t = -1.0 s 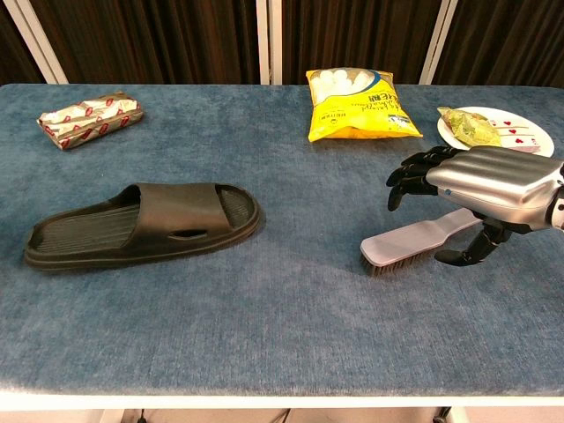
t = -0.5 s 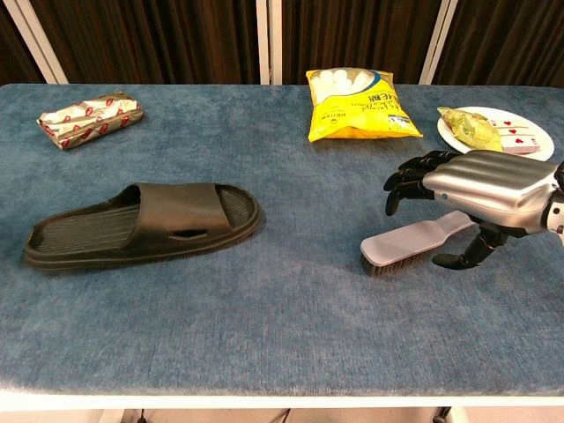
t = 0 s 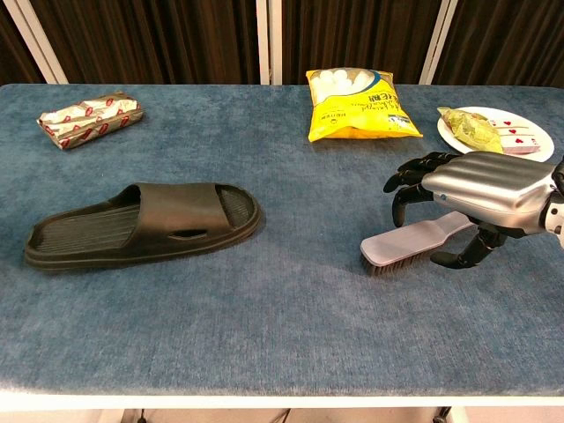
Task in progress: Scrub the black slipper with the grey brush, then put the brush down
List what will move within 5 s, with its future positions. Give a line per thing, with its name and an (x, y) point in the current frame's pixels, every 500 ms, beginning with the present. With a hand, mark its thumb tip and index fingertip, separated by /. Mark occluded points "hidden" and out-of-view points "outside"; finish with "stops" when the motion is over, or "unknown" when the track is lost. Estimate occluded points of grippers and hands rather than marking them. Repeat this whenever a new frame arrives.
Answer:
grey brush: (430, 236) (430, 239) (425, 237) (421, 225) (408, 179) (330, 127) (260, 157) (230, 183) (228, 179) (227, 168) (230, 192)
right robot hand: (432, 256)/(398, 226) (426, 256)/(402, 230) (419, 254)/(397, 227) (410, 241)/(391, 211) (390, 195)/(374, 161) (315, 140)/(298, 104) (242, 169)/(229, 139) (213, 196)/(200, 168) (211, 191)/(200, 162) (208, 182)/(199, 152) (212, 207)/(197, 175)
left robot hand: outside outside outside outside outside (4, 219)/(32, 177) (26, 233)/(82, 224) (34, 240)/(92, 246) stops

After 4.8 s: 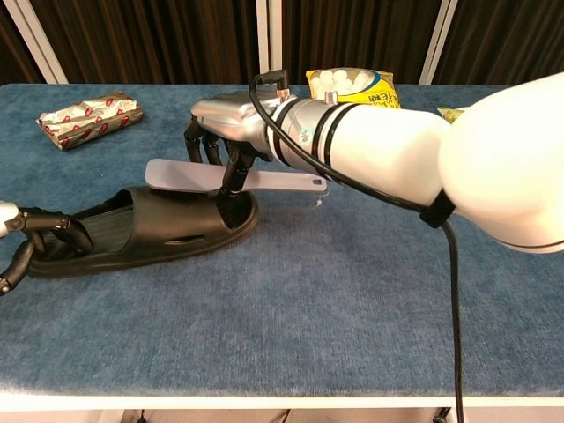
grey brush: (227, 180) (234, 210) (225, 179) (217, 135) (225, 196) (237, 212) (376, 145) (476, 199) (510, 234) (505, 246) (501, 242)
right robot hand: (209, 195)/(196, 164) (216, 226)/(197, 191) (206, 194)/(191, 161) (199, 149)/(188, 115) (209, 211)/(189, 176) (222, 232)/(197, 194) (360, 159)/(339, 118) (460, 214)/(439, 177) (492, 249)/(469, 214) (487, 260)/(462, 226) (483, 250)/(454, 221)
left robot hand: (31, 243)/(90, 250) (33, 242)/(92, 249) (31, 244)/(90, 250) (29, 242)/(89, 251) (35, 243)/(93, 249) (41, 241)/(98, 249) (20, 192)/(70, 168) outside outside outside outside

